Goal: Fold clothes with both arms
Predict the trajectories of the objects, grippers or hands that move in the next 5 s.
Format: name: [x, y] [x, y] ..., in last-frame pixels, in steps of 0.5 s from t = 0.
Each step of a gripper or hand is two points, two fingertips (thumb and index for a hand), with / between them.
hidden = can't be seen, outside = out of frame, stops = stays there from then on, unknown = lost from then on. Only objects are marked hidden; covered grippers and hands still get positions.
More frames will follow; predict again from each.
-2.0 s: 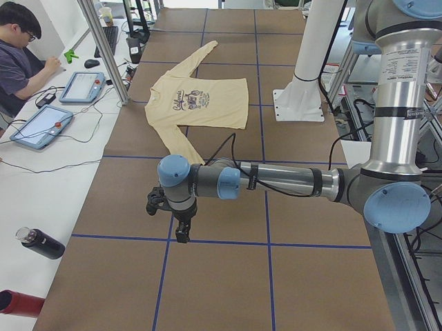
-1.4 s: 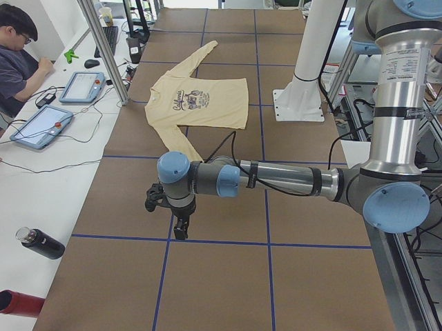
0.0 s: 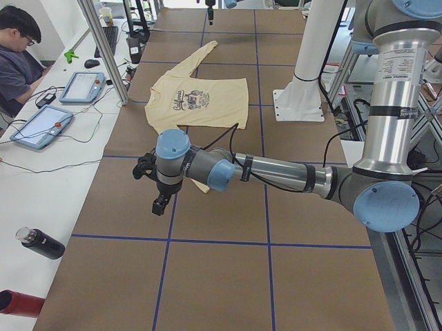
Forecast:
person's right hand: [48, 68]/[52, 67] [48, 68]/[52, 66] [49, 61]/[53, 62] [55, 59]/[58, 62] [64, 66]/[68, 70] [65, 66]/[68, 70] [65, 66]/[68, 69] [64, 66]/[68, 69] [63, 65]/[66, 69] stops
robot's right gripper: [212, 25]/[211, 20] [213, 37]/[211, 32] [214, 43]/[212, 37] [214, 45]/[212, 40] [214, 45]/[213, 41] [215, 45]/[213, 41] [214, 45]/[213, 42] [213, 44]/[213, 44] [210, 39]/[210, 39] [196, 26]/[196, 26] [180, 21]/[180, 21]

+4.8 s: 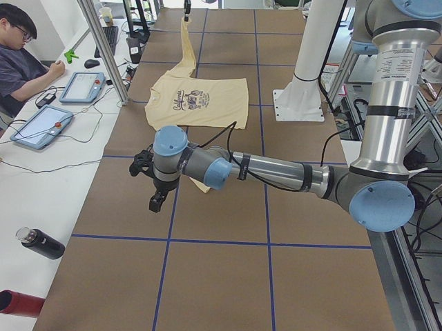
robot's left gripper: [158, 209]/[170, 188] [158, 212]/[170, 192] [158, 213]/[170, 192] [156, 211]/[168, 190] [153, 212]/[164, 191] [151, 213]/[163, 192] [151, 211]/[161, 190] [157, 197]/[163, 176] [186, 182]/[186, 164] [207, 180]/[205, 164] [210, 186]/[207, 170]
robot's right gripper: [187, 22]/[187, 22] [175, 23]/[175, 23] [170, 44]/[170, 44] [167, 65]/[166, 65] [167, 83]/[167, 83] [170, 96]/[168, 93] [171, 97]/[167, 89] [175, 85]/[173, 77] [185, 64]/[185, 56] [194, 43]/[194, 34] [201, 36]/[200, 27]

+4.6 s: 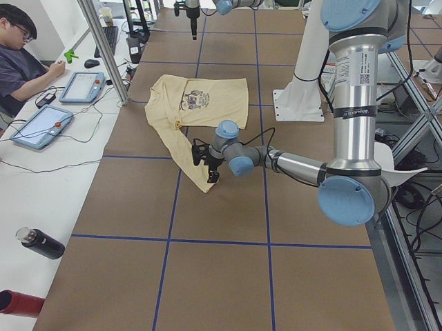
robot's left gripper: [209, 182]/[206, 165] [210, 187]/[207, 171] [211, 191]/[208, 176] [211, 192]/[208, 179] [210, 190]/[208, 182] [209, 189]/[208, 182] [209, 187]/[208, 184] [209, 183]/[209, 183] [208, 166]/[208, 166] [194, 134]/[194, 134] [181, 84]/[181, 83]
robot's right gripper: [196, 40]/[195, 31] [201, 35]/[201, 27] [202, 35]/[201, 27] [202, 35]/[201, 27] [202, 35]/[201, 27] [202, 35]/[201, 27] [202, 35]/[201, 27] [202, 35]/[201, 27] [204, 33]/[203, 25] [207, 28]/[205, 20] [216, 25]/[214, 17]

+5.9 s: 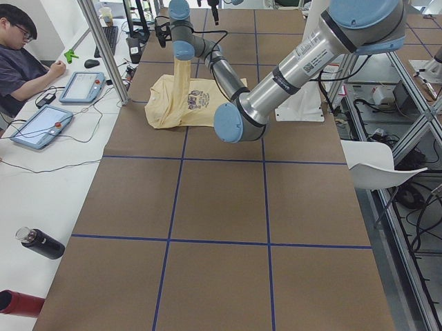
robot's left gripper: [182, 49]/[181, 49] [186, 57]/[186, 57] [190, 66]/[189, 66] [196, 69]/[196, 68] [197, 71]/[195, 59] [201, 79]/[198, 63] [209, 94]/[207, 78] [212, 95]/[211, 79] stops
robot's right gripper: [218, 25]/[216, 17] [218, 25]/[216, 17] [217, 26]/[216, 18] [217, 26]/[215, 18] [217, 28]/[215, 20] [215, 31]/[213, 25] [217, 47]/[216, 41] [230, 69]/[230, 63] [240, 79]/[239, 72] [243, 81]/[242, 76] [244, 83]/[244, 78]

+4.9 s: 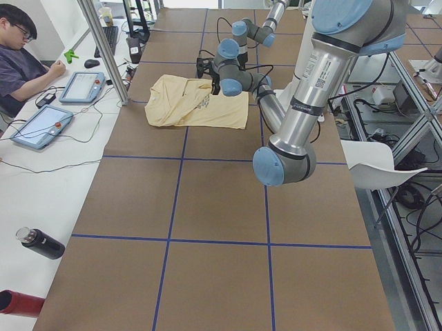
robot's left gripper: [212, 92]/[212, 76] [212, 92]/[212, 76] [213, 93]/[212, 76] [216, 98]/[215, 81] [234, 116]/[232, 102] [244, 128]/[242, 116] [244, 131]/[242, 121] [243, 130]/[242, 123] [244, 130]/[243, 124] [243, 127]/[243, 126] [243, 121]/[243, 120]
robot's right gripper: [244, 83]/[244, 78] [244, 83]/[244, 80] [244, 81]/[244, 81] [243, 80]/[243, 80] [242, 78]/[242, 78] [241, 77]/[241, 77] [240, 76]/[240, 76] stops

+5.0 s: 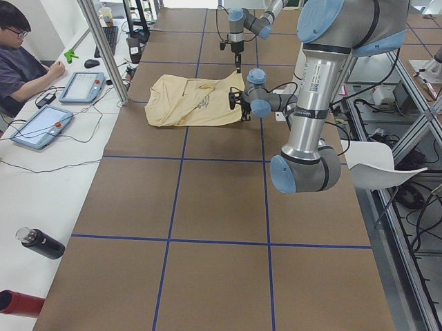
pale yellow long-sleeved shirt: [196, 101] [203, 99] [210, 97] [210, 97] [200, 98] [197, 99] [195, 99] stops
person's right hand: [61, 64]/[64, 68] [61, 64]/[64, 67] [60, 63]/[63, 66] [59, 62]/[62, 65] [56, 61]/[59, 63] [55, 60]/[58, 61] stops
robot's left gripper: [243, 120]/[243, 120] [246, 114]/[246, 114] [261, 110]/[261, 110] [265, 102]/[265, 102] [234, 88]/[234, 88] [206, 92]/[206, 92] [190, 103]/[190, 103] [184, 108]/[184, 108] [182, 111]/[182, 111] [180, 115]/[180, 114] [179, 114]/[179, 114]
robot's right gripper: [239, 73]/[240, 73] [244, 67]/[245, 67] [256, 63]/[256, 63] [250, 59]/[250, 59] [229, 57]/[229, 57] [205, 54]/[205, 54] [191, 56]/[191, 56] [185, 62]/[185, 61] [186, 67]/[186, 67] [187, 70]/[187, 69] [185, 71]/[185, 71]

